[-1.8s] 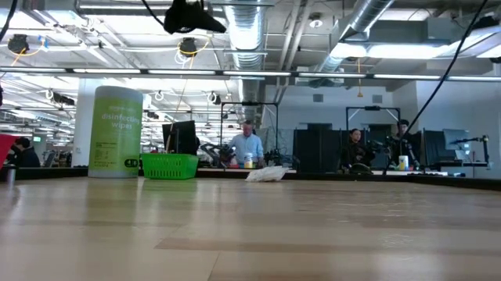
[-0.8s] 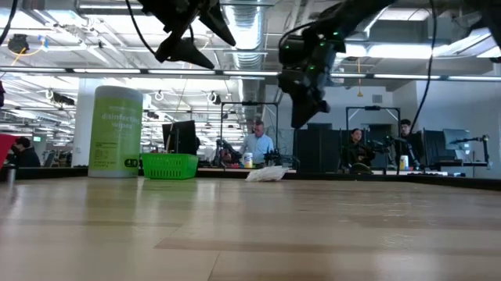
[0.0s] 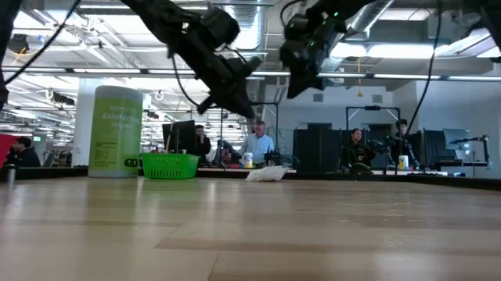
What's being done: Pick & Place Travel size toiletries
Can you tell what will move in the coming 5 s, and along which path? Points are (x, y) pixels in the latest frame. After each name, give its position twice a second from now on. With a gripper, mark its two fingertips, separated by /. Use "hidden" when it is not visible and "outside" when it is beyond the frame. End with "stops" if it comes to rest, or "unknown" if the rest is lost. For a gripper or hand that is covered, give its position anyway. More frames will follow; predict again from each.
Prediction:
robot's left gripper: (252, 116)/(253, 116) (270, 139)/(270, 139) (270, 158)/(270, 158) (262, 176)/(262, 176) (255, 181)/(255, 181) (255, 185)/(255, 185) (256, 121)/(256, 121) (250, 87)/(250, 87) (253, 92)/(253, 92) (255, 92)/(255, 92) (257, 107)/(257, 107)
robot's right gripper: (288, 101)/(288, 101) (298, 61)/(298, 61) (311, 42)/(311, 42) (313, 39)/(313, 39) (313, 39)/(313, 39) (319, 43)/(319, 43) (322, 36)/(322, 36) outside outside outside (325, 6)/(325, 6)

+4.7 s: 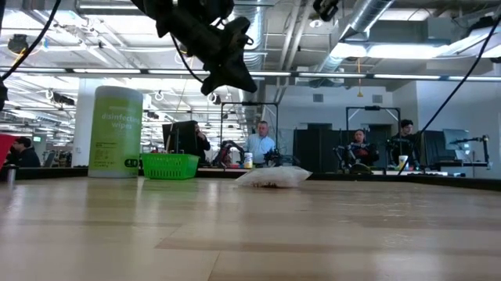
clear plastic toiletry bag: (273, 177) (273, 177) (274, 177) (271, 178) (268, 178) (268, 178) (268, 178) (268, 178) (280, 178) (285, 178) (285, 178)
robot's left gripper: (256, 90)/(256, 90) (256, 136)/(256, 135) (264, 169)/(264, 169) (289, 173)/(289, 173) (274, 127)/(274, 127) (222, 141)/(229, 132) (216, 161)/(232, 143) (220, 173)/(222, 171) (232, 183)/(233, 183) (231, 172)/(232, 172) (217, 132)/(217, 132)
robot's right gripper: outside (319, 57)/(319, 57) (319, 93)/(319, 93) (316, 89)/(316, 89) (306, 89)/(306, 89) (273, 119)/(273, 119) (273, 136)/(273, 136) (289, 163)/(289, 163) (297, 168)/(297, 168) (280, 155)/(280, 155) (285, 145)/(285, 145)

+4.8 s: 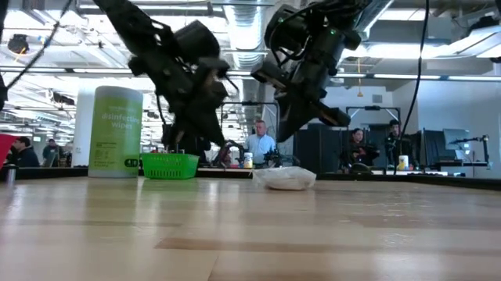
clear plastic toiletry bag: (285, 178) (285, 178) (284, 178) (281, 180) (279, 181) (279, 181) (279, 181) (279, 181) (289, 181) (298, 181) (300, 180)
robot's left gripper: (224, 148)/(224, 148) (199, 123)/(199, 123) (192, 125)/(192, 125) (194, 123)/(194, 123) (201, 103)/(201, 103) (213, 141)/(221, 123) (231, 158)/(245, 130) (228, 173)/(244, 146) (243, 183)/(261, 156) (255, 187)/(272, 161) (254, 189)/(267, 172)
robot's right gripper: (278, 142)/(278, 142) (275, 141)/(277, 142) (281, 162)/(291, 165) (280, 174)/(282, 174) (272, 163)/(273, 164) (278, 127)/(280, 131) (292, 110)/(300, 123) (292, 102)/(301, 120) stops

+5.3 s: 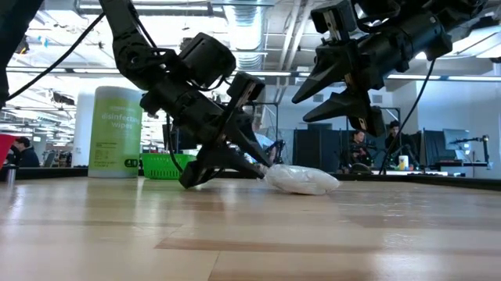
clear plastic toiletry bag: (301, 180) (297, 180) (267, 164) (244, 111) (225, 55) (222, 27) (230, 10) hidden (246, 3) hidden hidden
robot's left gripper: (257, 186)/(263, 177) (260, 175)/(260, 175) (247, 137)/(247, 137) (233, 78)/(233, 78) (219, 10)/(219, 10) outside outside outside outside outside outside
robot's right gripper: (293, 103)/(302, 120) (294, 103)/(302, 120) (285, 84)/(292, 106) (269, 52)/(272, 75) (267, 42)/(266, 62) (258, 16)/(255, 30) outside outside outside outside outside

